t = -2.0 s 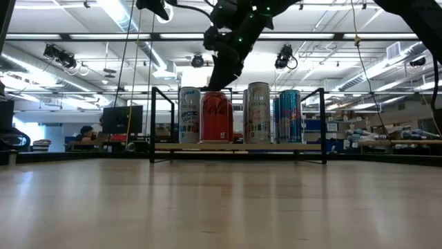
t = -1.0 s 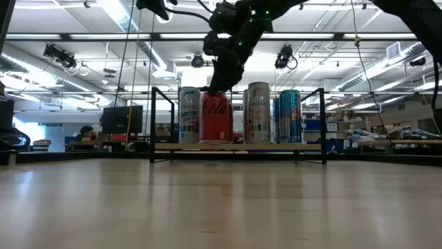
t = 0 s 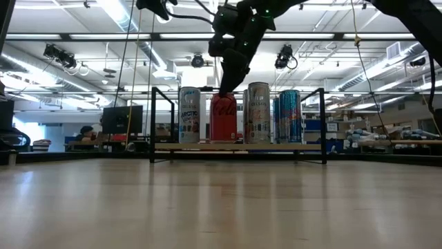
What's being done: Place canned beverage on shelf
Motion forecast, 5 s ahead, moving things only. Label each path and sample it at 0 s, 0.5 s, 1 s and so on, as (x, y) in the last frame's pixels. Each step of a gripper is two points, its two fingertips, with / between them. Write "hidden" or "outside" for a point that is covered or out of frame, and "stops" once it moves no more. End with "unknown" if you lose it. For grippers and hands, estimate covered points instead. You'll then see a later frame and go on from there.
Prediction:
robot's left gripper: (169, 19)/(177, 5) (169, 19)/(177, 5) (165, 22)/(172, 9) (172, 10)/outside outside outside (54, 13)/outside outside outside outside outside
robot's right gripper: (220, 95)/(221, 97) (218, 91)/(220, 94) (231, 43)/(232, 51) (257, 21)/(254, 32) (263, 3)/(258, 20) outside/(260, 4) outside/(259, 3) outside/(261, 5) outside/(261, 5) stops

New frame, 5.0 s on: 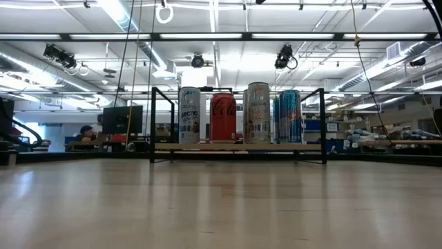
white Celsius Arctic Vibe can: hidden hidden (4, 86) (58, 80) (147, 71) (185, 74) (183, 97) (184, 108) (184, 110) stops
robot's left gripper: outside outside outside (82, 70)/(50, 55) (163, 66)/(158, 59) (184, 66)/(180, 60) (183, 87)/(179, 83) (185, 97)/(181, 93) (188, 97)/(184, 93) (185, 101)/(182, 97) (186, 101)/(182, 97)
robot's right gripper: outside/(259, 4) outside/(255, 6) outside/(253, 9) outside/(252, 10) (255, 19)/(257, 30) (257, 36)/(260, 43) (259, 42)/(263, 48) stops

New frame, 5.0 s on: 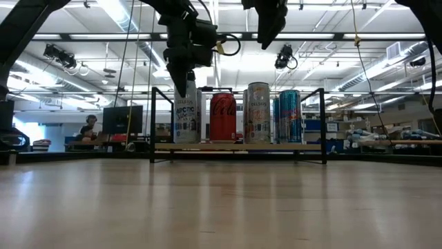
robot's left gripper: (186, 101)/(182, 97) (185, 101)/(182, 96) (185, 100)/(182, 96) (188, 87)/(186, 82) (180, 74)/(179, 67) (169, 83)/(170, 78) (159, 95)/(159, 90) (162, 94)/(162, 89) (168, 94)/(169, 91) (170, 94)/(171, 90) (160, 72)/(163, 68)
robot's right gripper: (259, 43)/(263, 49) (259, 43)/(263, 49) (260, 43)/(263, 49) (259, 42)/(262, 49) (259, 42)/(262, 49) (259, 41)/(262, 49) (259, 41)/(262, 49) (259, 42)/(262, 49) (259, 42)/(262, 49) (260, 43)/(263, 51) (266, 29)/(269, 38)

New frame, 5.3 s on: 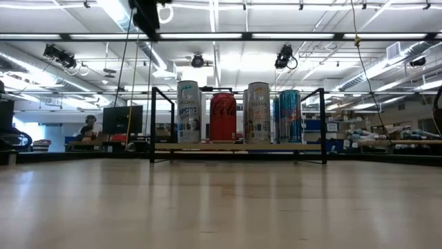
robot's left gripper: (156, 43)/(159, 32) outside (121, 32)/(116, 18) (131, 76)/(128, 65) (129, 92)/(116, 82) (121, 110)/(99, 104) (117, 118)/(95, 114) (116, 120)/(95, 115) (116, 120)/(94, 115) (116, 120)/(94, 115) (119, 109)/(97, 102)
robot's right gripper: outside/(285, 4) outside outside (358, 5)/(324, 35) (382, 35)/(339, 61) (406, 44)/(354, 72) (411, 54)/(356, 79) (420, 91)/(367, 113) outside/(380, 124) (439, 116)/(376, 126) (430, 94)/(370, 109)

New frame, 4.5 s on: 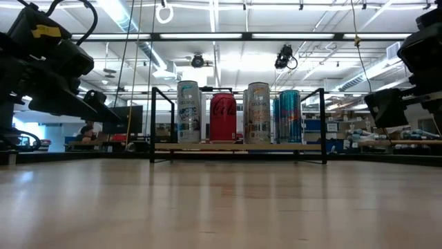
robot's left gripper: (116, 120)/(94, 115) (119, 109)/(97, 102) (120, 93)/(99, 84) (125, 81)/(110, 71) (121, 59)/(106, 47) stops
robot's right gripper: (439, 116)/(376, 126) (430, 94)/(370, 109) (370, 37)/(338, 60) (355, 26)/(333, 48) (357, 12)/(338, 36) (362, 4)/(341, 29) stops

